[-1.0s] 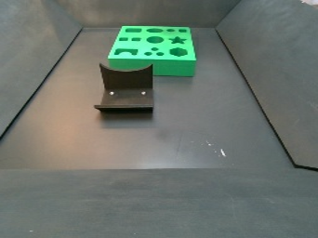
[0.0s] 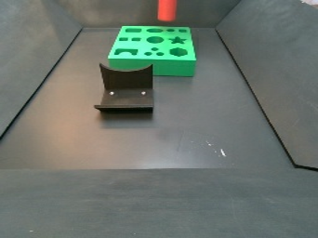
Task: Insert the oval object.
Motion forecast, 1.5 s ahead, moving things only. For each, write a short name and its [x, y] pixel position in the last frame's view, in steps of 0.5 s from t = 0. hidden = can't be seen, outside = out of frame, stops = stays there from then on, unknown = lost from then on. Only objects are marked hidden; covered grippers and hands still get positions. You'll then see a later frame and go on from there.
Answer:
red oval peg: [167, 10] [160, 15] [157, 16] [154, 16]

